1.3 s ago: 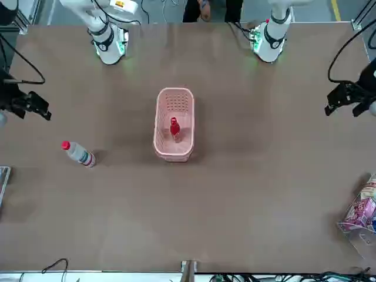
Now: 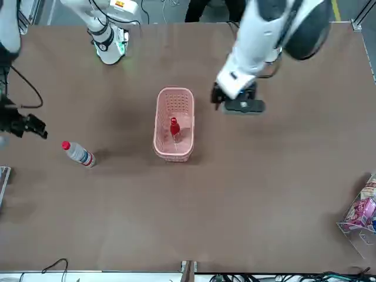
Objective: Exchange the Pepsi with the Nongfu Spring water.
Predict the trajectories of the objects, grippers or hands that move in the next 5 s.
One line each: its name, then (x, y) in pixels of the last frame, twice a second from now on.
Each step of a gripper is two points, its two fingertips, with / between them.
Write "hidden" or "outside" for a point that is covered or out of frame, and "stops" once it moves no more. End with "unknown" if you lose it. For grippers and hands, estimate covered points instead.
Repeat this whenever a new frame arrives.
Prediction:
red soda bottle: (175, 130) (175, 130) (175, 130) (175, 130) (175, 130) (176, 130) (176, 125) (191, 121) (219, 130) (250, 145) (275, 155)
clear water bottle with red cap: (79, 155) (79, 155) (79, 155) (79, 155) (80, 155) (80, 155) (79, 155) (77, 153) (92, 144) (118, 128) (146, 111)
left gripper: (46, 139)/(46, 132) (70, 145)/(71, 137) (78, 147)/(76, 137) (75, 147)/(76, 138) (74, 148)/(76, 140) (73, 148)/(75, 142) (72, 148)/(75, 143) (70, 148)/(73, 142) (85, 137)/(89, 131) (111, 119)/(117, 113) (139, 100)/(146, 95)
right gripper: (215, 103)/(217, 110) (179, 114)/(192, 116) (169, 122)/(183, 123) (167, 123)/(182, 123) (169, 124)/(180, 124) (171, 124)/(179, 125) (172, 117)/(180, 117) (188, 110)/(197, 110) (217, 118)/(225, 121) (249, 135)/(255, 140) (275, 148)/(279, 155)

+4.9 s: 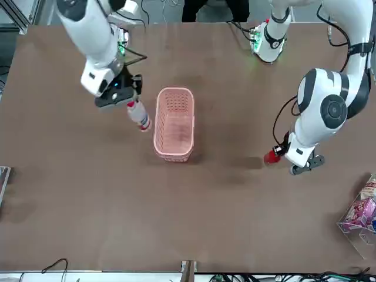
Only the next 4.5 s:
clear water bottle with red cap: (139, 116) (167, 105) (176, 114) (180, 123) (181, 122) (180, 123) stops
left gripper: (132, 105)/(139, 99) (161, 94)/(170, 91) (172, 105)/(180, 103) (178, 115)/(186, 113) (178, 115)/(186, 112) (175, 116)/(185, 113) (169, 117)/(183, 113) (141, 130)/(149, 123) (92, 144)/(92, 134) (58, 128)/(59, 120)
right gripper: (275, 148)/(278, 155) (275, 145)/(279, 151) (273, 142)/(277, 149) (274, 138)/(279, 146) (290, 125)/(292, 134) (302, 107)/(304, 116) (299, 105)/(300, 113) stops

